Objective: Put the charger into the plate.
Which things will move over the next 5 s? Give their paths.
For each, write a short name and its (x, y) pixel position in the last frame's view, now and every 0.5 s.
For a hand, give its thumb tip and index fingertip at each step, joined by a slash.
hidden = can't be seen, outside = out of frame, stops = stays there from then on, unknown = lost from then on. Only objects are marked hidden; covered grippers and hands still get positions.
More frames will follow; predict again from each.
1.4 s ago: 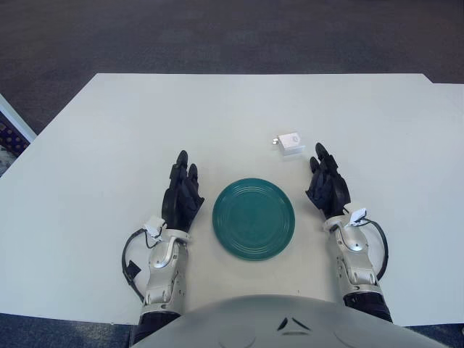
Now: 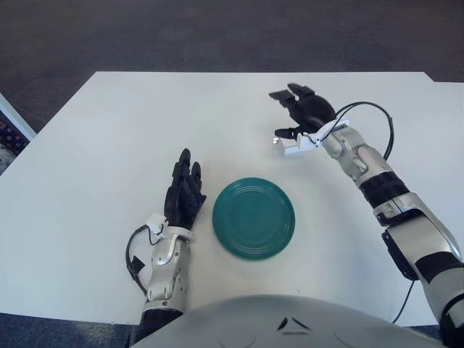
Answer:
white charger: (290, 144) (290, 144) (290, 144) (290, 144) (290, 144) (290, 144) (291, 146) (293, 147) (295, 148) (293, 143) (279, 128)
right robot hand: (276, 133)/(270, 95) (280, 147)/(274, 111) (284, 154)/(278, 120) (286, 157)/(282, 124) (285, 161)/(282, 129) (285, 161)/(282, 130) (288, 161)/(283, 133) (291, 161)/(286, 135) (293, 161)/(289, 135) (291, 156)/(286, 129) (278, 146)/(270, 115)

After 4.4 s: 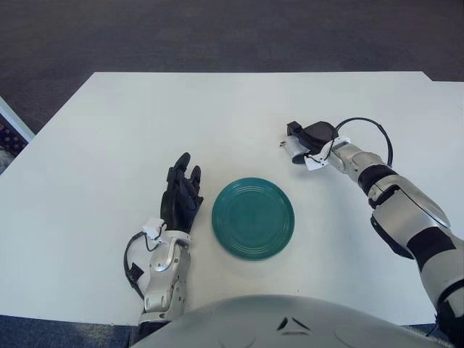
white charger: (296, 148) (282, 124) (265, 146) (250, 183) (248, 198) (249, 204) (250, 211) (251, 212) (250, 207) (249, 202) (249, 199)
green plate: (253, 219) (253, 219) (253, 219) (253, 219) (253, 219) (253, 219) (253, 219) (253, 217) (252, 212) (251, 206) (251, 203)
right robot hand: (294, 160)/(289, 134) (281, 141)/(274, 111) (269, 164)/(253, 133) (260, 202)/(235, 170) (260, 216)/(232, 185) (262, 222)/(233, 192) (263, 228)/(234, 198) (266, 219)/(239, 191) (270, 186)/(253, 163) (274, 153)/(266, 134) (278, 136)/(278, 121)

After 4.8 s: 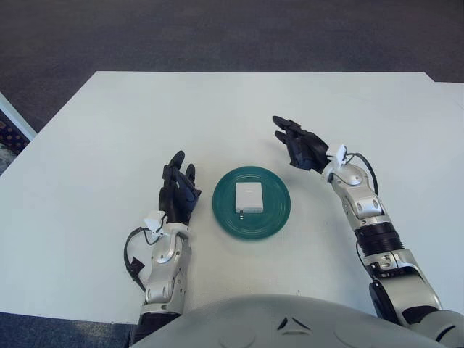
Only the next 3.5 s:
left robot hand: (191, 165)/(182, 152) (192, 164)/(185, 150) (194, 162)/(188, 149) (191, 163)/(185, 149) (190, 162)/(184, 148) (185, 161)/(179, 147) (180, 160)/(175, 146) (178, 159)/(172, 146)
right robot hand: (276, 133)/(274, 117) (279, 142)/(283, 126) (283, 151)/(291, 134) (283, 149)/(291, 134) (283, 145)/(289, 130) (289, 142)/(294, 128) (296, 139)/(300, 125) (299, 137)/(304, 124)

